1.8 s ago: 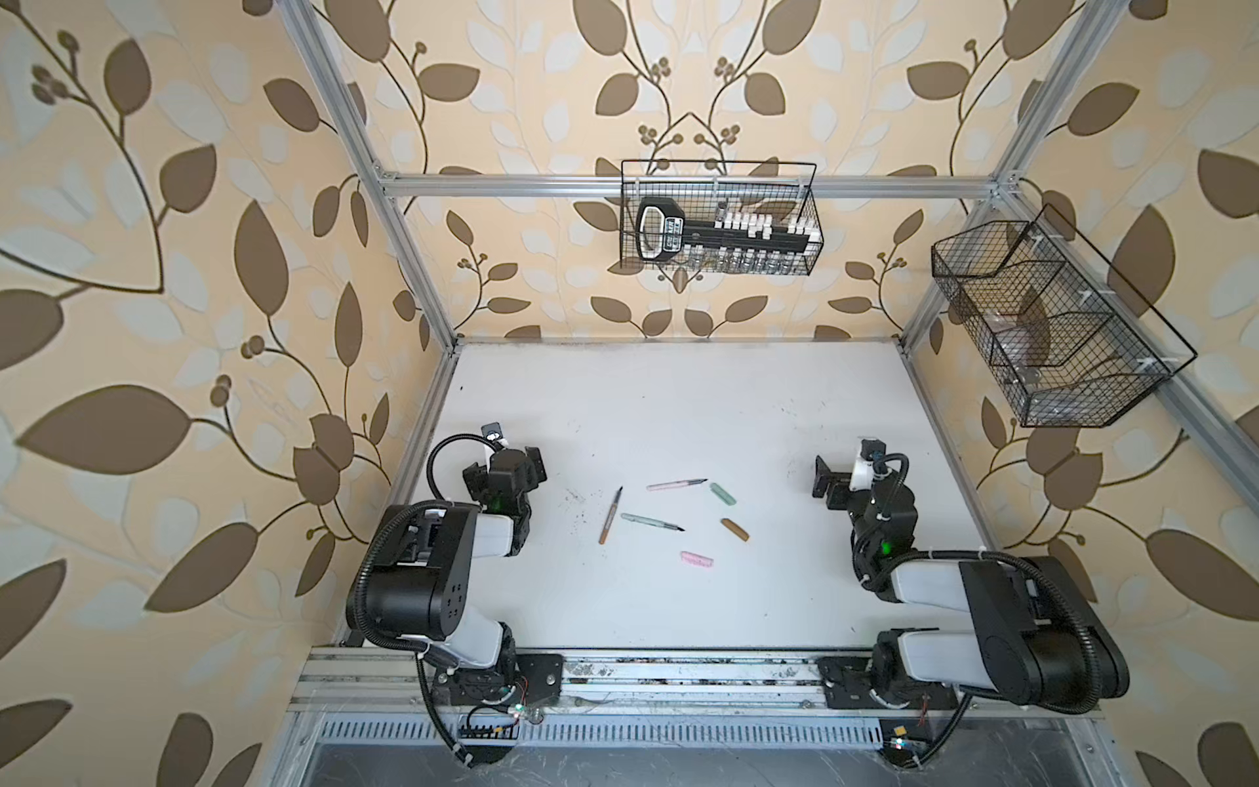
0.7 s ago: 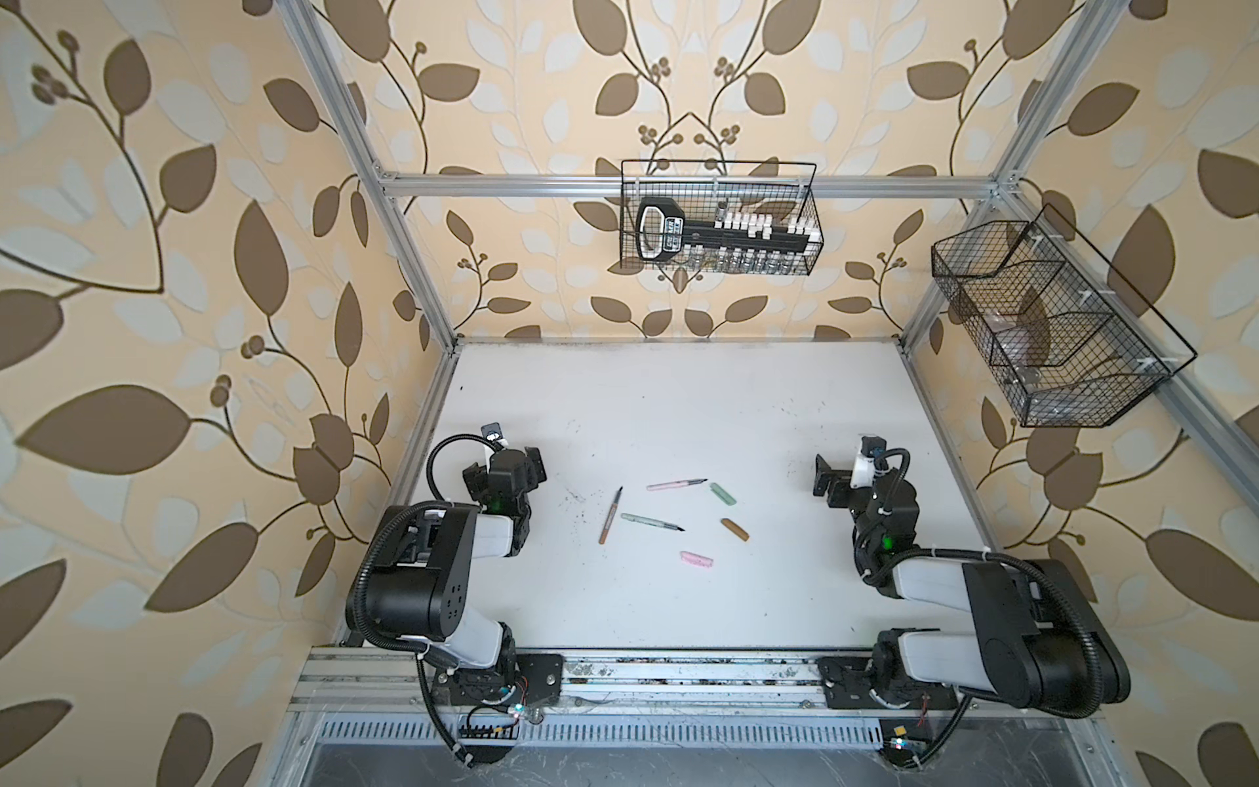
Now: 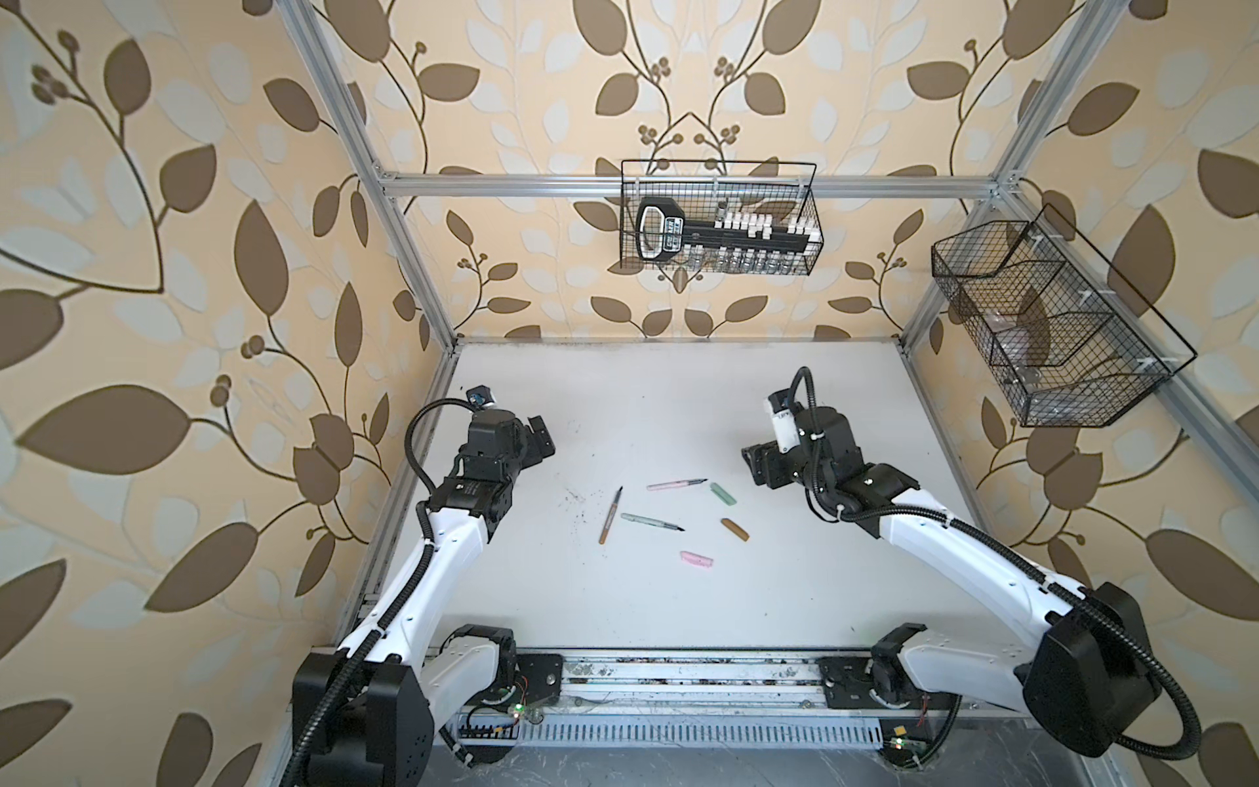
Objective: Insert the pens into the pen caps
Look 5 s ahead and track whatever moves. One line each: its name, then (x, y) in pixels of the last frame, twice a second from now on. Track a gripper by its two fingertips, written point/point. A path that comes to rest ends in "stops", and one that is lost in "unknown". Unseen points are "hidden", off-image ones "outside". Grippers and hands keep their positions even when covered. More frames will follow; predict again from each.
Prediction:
robot's left gripper: (493, 445)/(542, 427) (521, 476)/(569, 463) (524, 478)/(572, 466) (522, 478)/(570, 467) (526, 485)/(573, 474) (528, 487)/(576, 476) (532, 488)/(579, 478) stops
robot's right gripper: (743, 454)/(778, 442) (730, 523)/(753, 506) (722, 529)/(736, 516) (727, 536)/(738, 523) (732, 535)/(740, 524) (732, 532)/(738, 525) (732, 531)/(736, 526) (725, 532)/(730, 527) (725, 540)/(734, 531) (729, 522)/(740, 514) (724, 534)/(732, 527)

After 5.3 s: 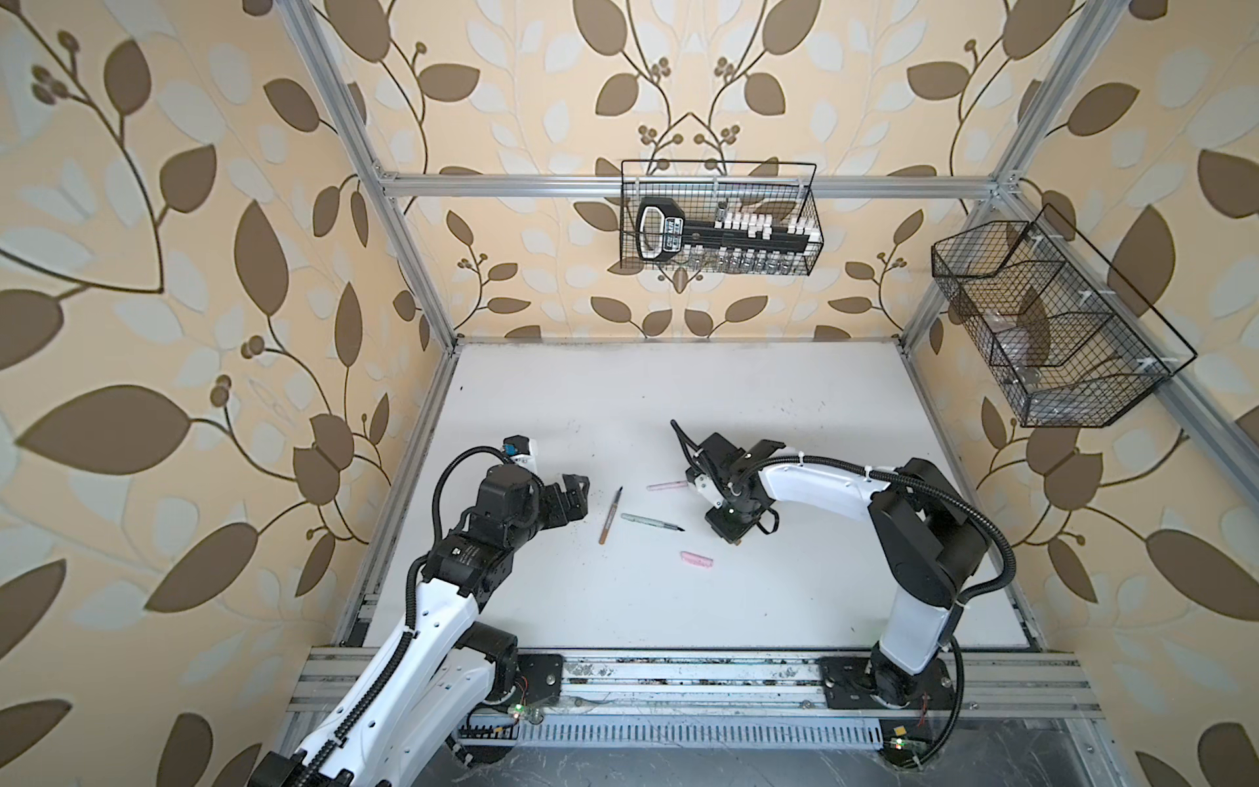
robot's left gripper: (540, 492)/(586, 482) (540, 492)/(586, 482) (540, 492)/(586, 482) (540, 492)/(586, 482) (551, 504)/(596, 495) (577, 523)/(625, 521) (588, 529)/(621, 533) stops

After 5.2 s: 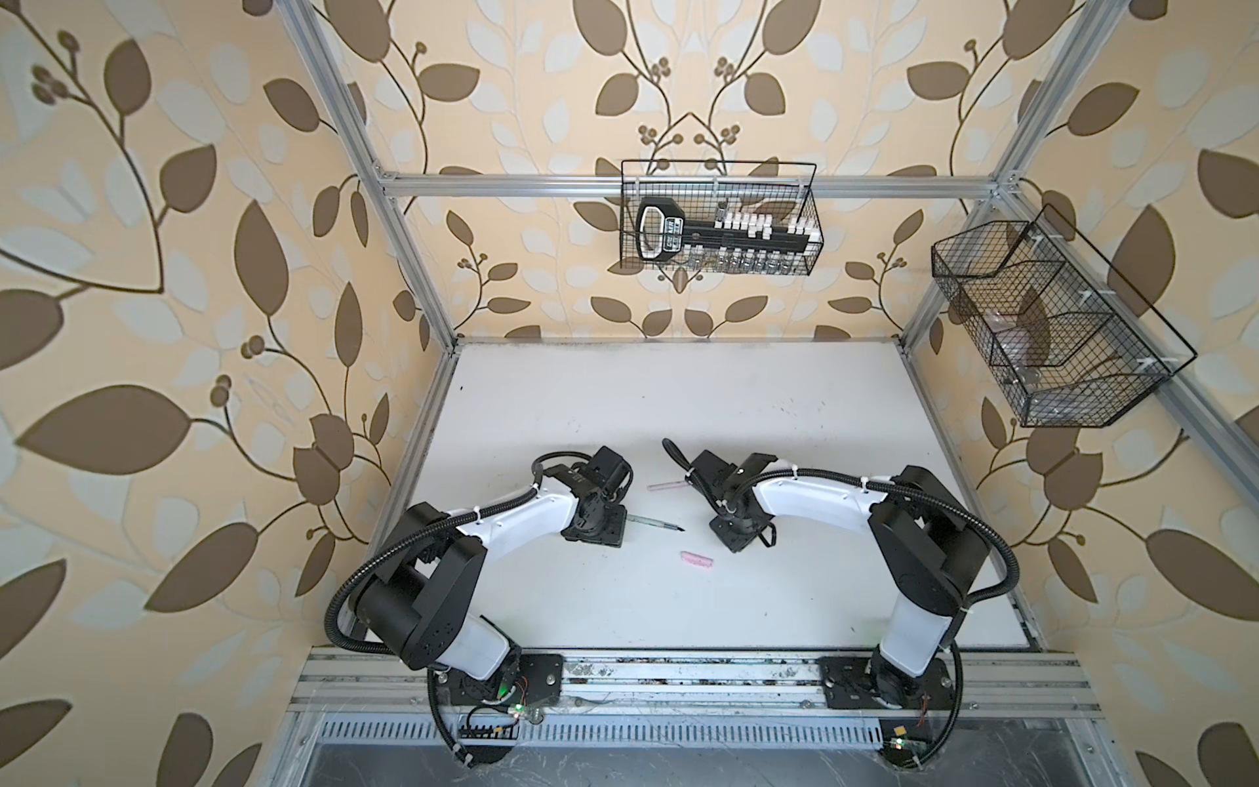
brown pen: hidden hidden hidden (610, 515) hidden hidden hidden (610, 515) (611, 515) hidden (643, 462)
brown pen cap: hidden hidden (736, 531) hidden hidden hidden hidden hidden hidden hidden (734, 482)
robot's left gripper: (590, 532)/(618, 536) (590, 532)/(618, 537) (590, 531)/(618, 536) (588, 522)/(620, 526) (583, 522)/(618, 526) (591, 531)/(618, 535) (596, 531)/(615, 535) (600, 533)/(613, 536) (607, 533)/(612, 534) (607, 530)/(611, 531) (624, 497)/(628, 498)
robot's right gripper: (739, 535)/(745, 530) (735, 536)/(744, 528) (733, 531)/(740, 525) (735, 535)/(740, 529) (736, 534)/(740, 529) (736, 514)/(741, 511) (736, 521)/(741, 518) (735, 519)/(740, 517) (737, 520)/(742, 517) (731, 514)/(735, 511) (729, 498)/(733, 496)

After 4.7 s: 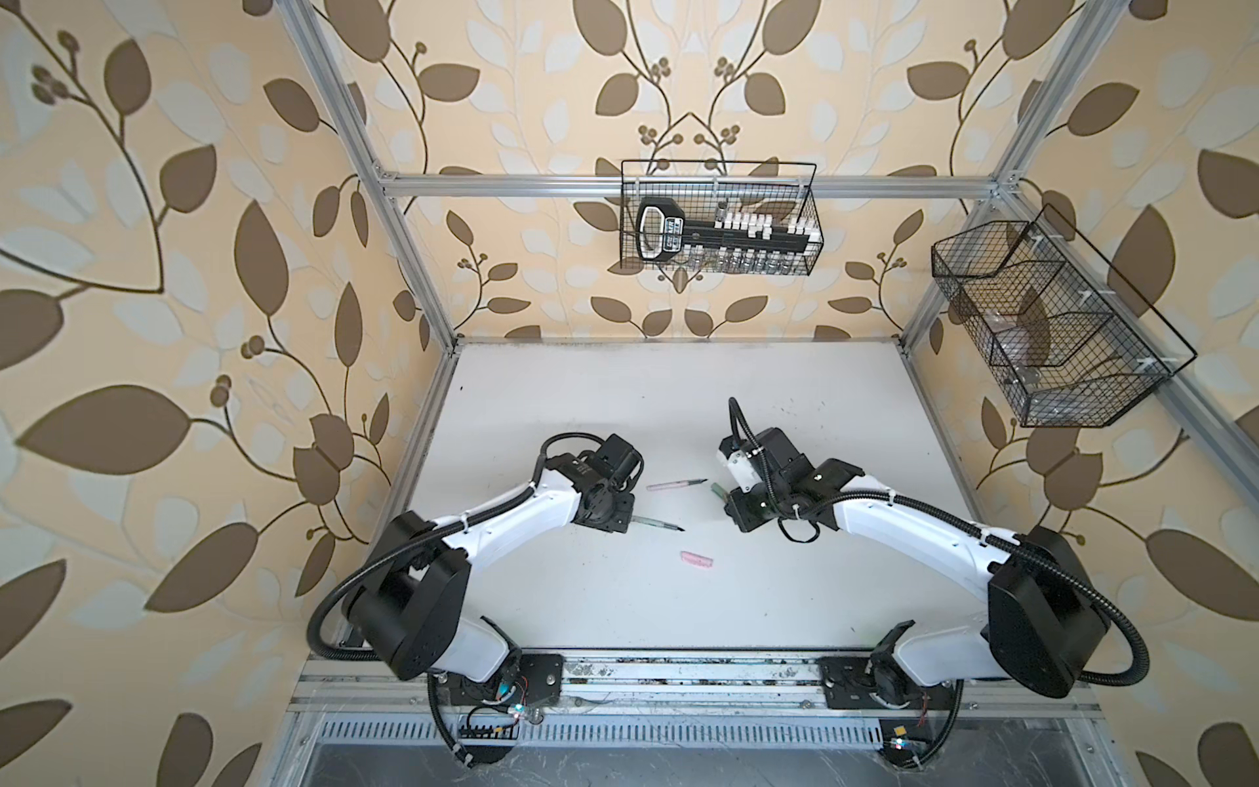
brown pen: hidden (643, 462) (665, 460) (678, 460) (686, 458) stops
brown pen cap: hidden (734, 482) (734, 458) (732, 434) (731, 414) (720, 409) (713, 409) (710, 408) (709, 408) (706, 413) (702, 420)
robot's left gripper: (609, 517)/(613, 517) (639, 489)/(642, 490) (659, 486)/(662, 488) (670, 486)/(673, 488) (679, 483)/(682, 486) stops
robot's right gripper: (727, 509)/(731, 507) (729, 486)/(733, 484) (730, 454)/(733, 453) (729, 434)/(731, 433) (729, 411)/(730, 410) (717, 407)/(718, 406) (710, 409)/(711, 408) (708, 406)/(709, 405) (709, 405)/(710, 404) (704, 414)/(705, 413) (700, 422)/(701, 421)

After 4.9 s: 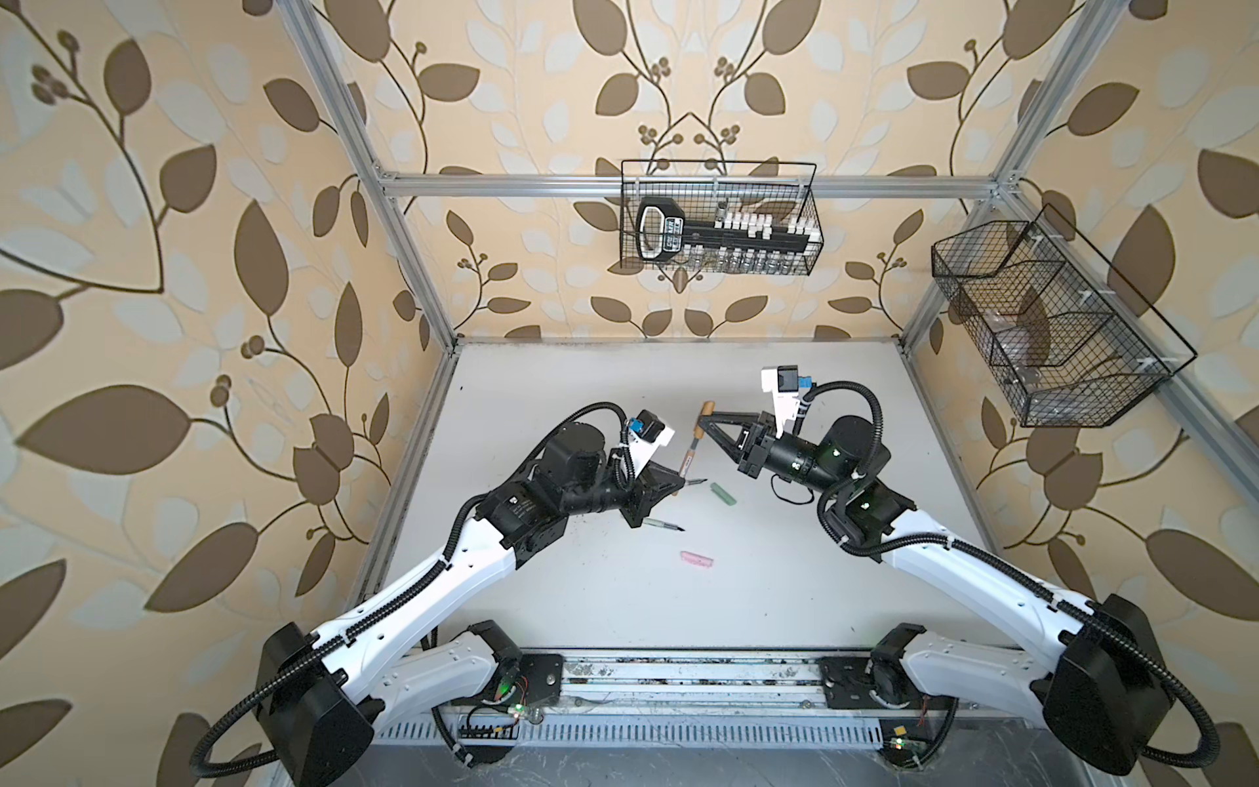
robot's left gripper: (680, 479)/(682, 482) (680, 474)/(682, 477) (681, 466)/(683, 469) (681, 468)/(684, 470) (681, 469)/(683, 471) (669, 448)/(696, 477) (688, 461)/(706, 483) (695, 465)/(709, 482) (699, 470)/(706, 478) (705, 474)/(708, 478) (699, 464)/(702, 467)
robot's right gripper: (701, 419)/(702, 418) (697, 425)/(699, 423) (698, 443)/(707, 432) (687, 431)/(694, 420) (679, 429)/(681, 425) (688, 422)/(688, 420) (696, 427)/(697, 425) (697, 428)/(699, 426) (698, 428)/(699, 426) (704, 432)/(706, 429) (727, 445)/(738, 428)

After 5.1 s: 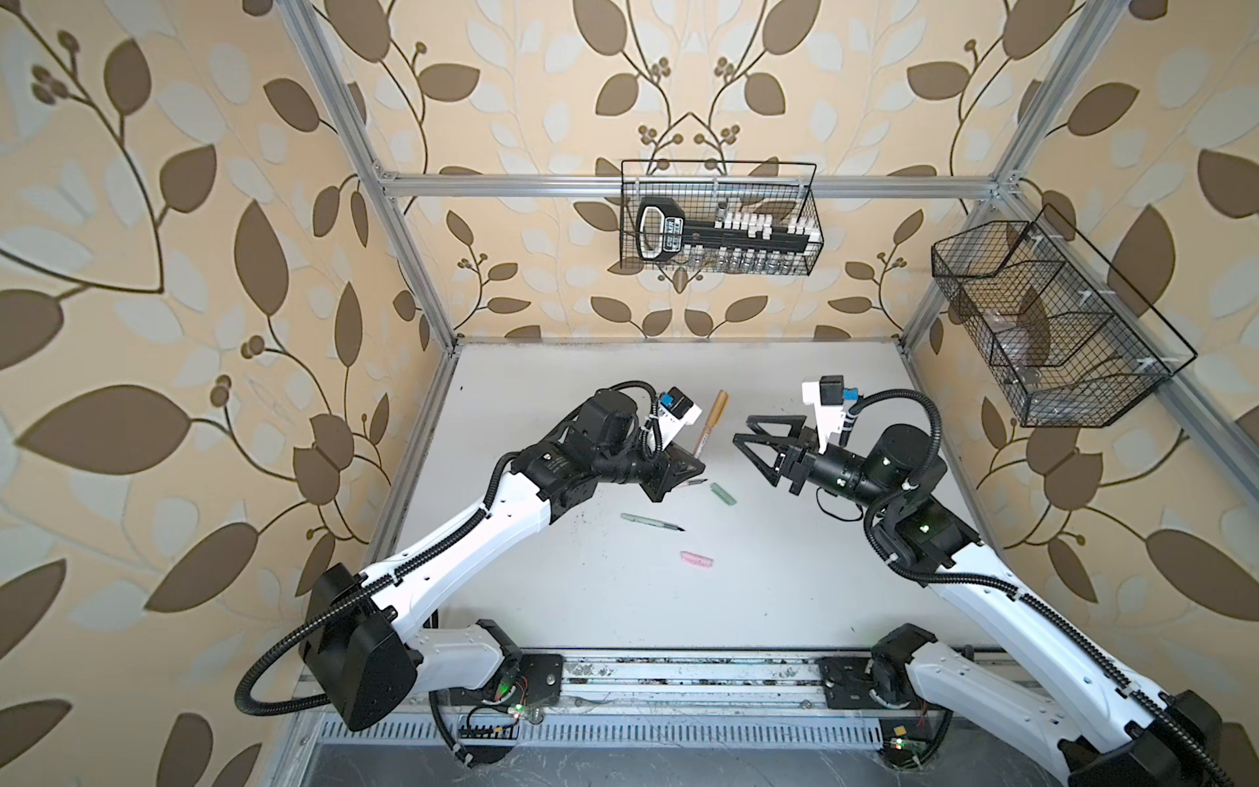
brown pen: (704, 435) (706, 439) (706, 439) (706, 439) (708, 439) (707, 440) (705, 441) (703, 442) (716, 463) (740, 471) (765, 470)
brown pen cap: (716, 409) (716, 413) (718, 413) (718, 415) (718, 419) (718, 422) (715, 424) (712, 428) (726, 445) (747, 448) (767, 447)
robot's left gripper: (699, 465)/(702, 468) (700, 468)/(702, 472) (701, 470)/(703, 473) (701, 469)/(704, 473) (700, 462)/(703, 465) (701, 465)/(704, 468) (698, 464)/(701, 468) (692, 467)/(695, 470) (689, 441)/(700, 450) (629, 427)/(672, 449) (588, 441)/(637, 452)
robot's right gripper: (736, 436)/(748, 421) (721, 413)/(730, 401) (712, 409)/(719, 398) (709, 401)/(712, 397) (711, 402)/(713, 400) (714, 411)/(716, 409) (710, 412)/(712, 411) (705, 416)/(707, 416) (723, 413)/(725, 413) (732, 430)/(735, 429) (782, 445)/(786, 445)

